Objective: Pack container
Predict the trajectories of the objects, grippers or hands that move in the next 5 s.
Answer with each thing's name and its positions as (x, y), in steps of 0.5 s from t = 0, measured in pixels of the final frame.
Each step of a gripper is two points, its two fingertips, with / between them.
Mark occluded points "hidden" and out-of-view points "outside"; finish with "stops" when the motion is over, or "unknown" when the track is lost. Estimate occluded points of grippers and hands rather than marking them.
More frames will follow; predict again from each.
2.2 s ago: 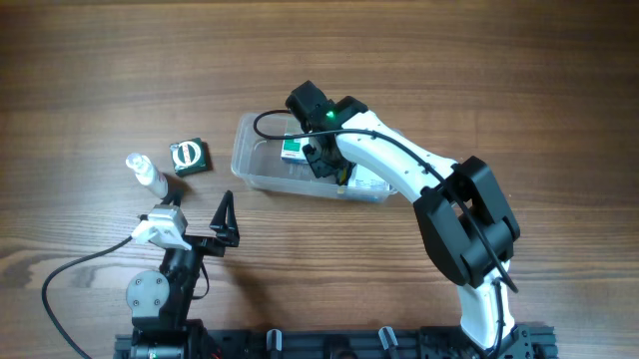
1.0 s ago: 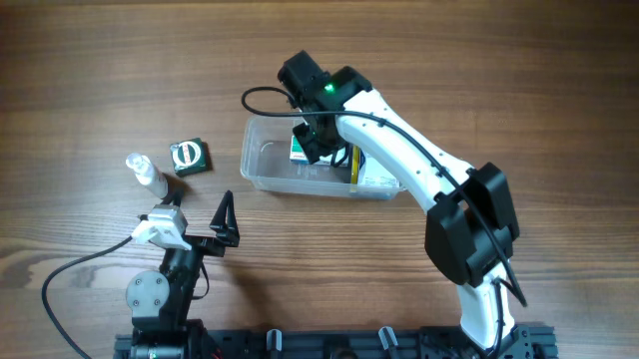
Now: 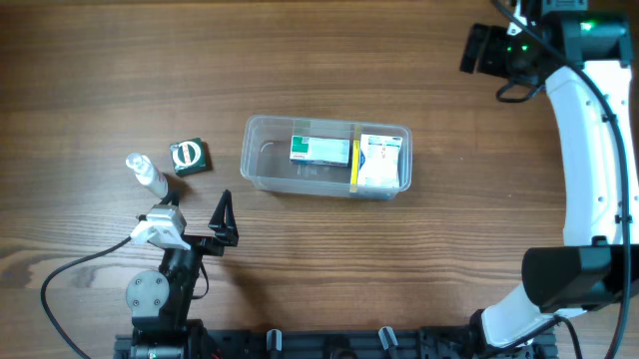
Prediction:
robot's left gripper: (177, 190)/(226, 192) (174, 188)/(224, 190) (137, 157)/(193, 143) (136, 113)/(193, 104) (138, 86)/(191, 69) (160, 122)/(206, 103) (167, 156)/(211, 136) (163, 163)/(207, 144) (167, 163)/(210, 147) (171, 166)/(212, 151) (181, 165)/(214, 154)

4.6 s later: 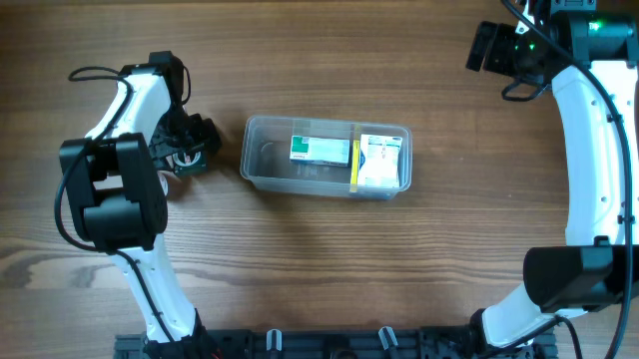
small dark green box: (189, 157) (194, 154) (195, 151) (193, 145) (190, 140) hidden hidden hidden (326, 167) (333, 172) (332, 176)
robot's left gripper: (173, 169)/(213, 154) (183, 164)/(212, 154) (186, 160)/(209, 153) (184, 157)/(208, 150) (178, 146)/(203, 138) (191, 125)/(220, 119) (270, 131)/(300, 130) (308, 159)/(337, 161) (314, 169)/(341, 171) (320, 174)/(347, 177) (318, 177)/(348, 179)

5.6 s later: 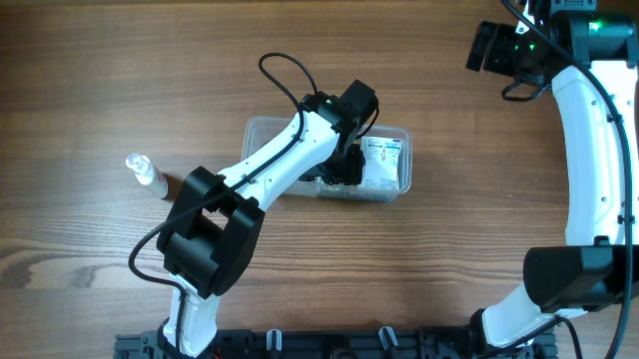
small white spray bottle: (148, 176) hidden hidden (148, 176) (148, 176) (148, 176) (149, 177) (163, 165) (180, 143) hidden (263, 145)
robot's left gripper: (317, 176)/(350, 179) (294, 161)/(331, 162) (152, 142)/(203, 121) (89, 173)/(132, 136) (110, 190)/(148, 154) (138, 182)/(157, 166) (143, 178)/(153, 170) (139, 170)/(150, 161) (199, 131)/(213, 127) (260, 132)/(274, 132) (258, 139)/(271, 140)

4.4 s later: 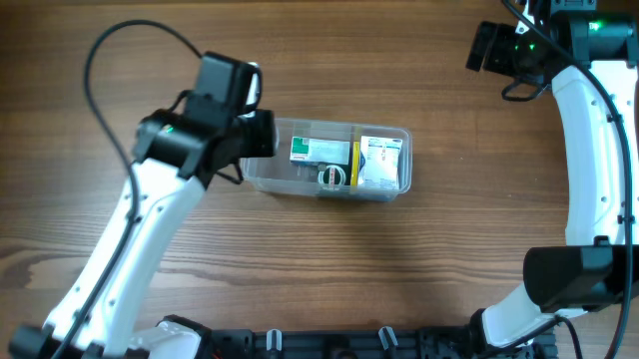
robot's left gripper: (254, 130)/(269, 130) (257, 139)/(270, 139) (260, 140)/(274, 141) (259, 138)/(275, 140) (251, 137)/(284, 140) (208, 115)/(268, 117) (155, 164)/(225, 166) (122, 175)/(194, 166) (95, 184)/(161, 168) (124, 168)/(181, 163) (144, 182)/(196, 177)

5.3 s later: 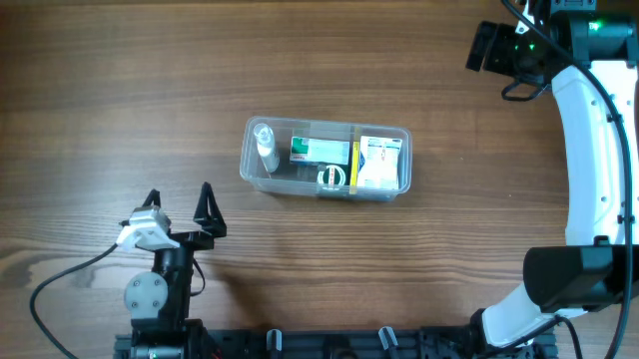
robot's right gripper: (476, 55)/(532, 69) (476, 55)/(532, 68) (476, 55)/(532, 68) (475, 56)/(534, 69) (482, 80)/(542, 93) (478, 130)/(531, 139) (482, 156)/(532, 163) (473, 171)/(519, 178) (460, 181)/(509, 183) (448, 186)/(502, 180) (448, 186)/(502, 180)

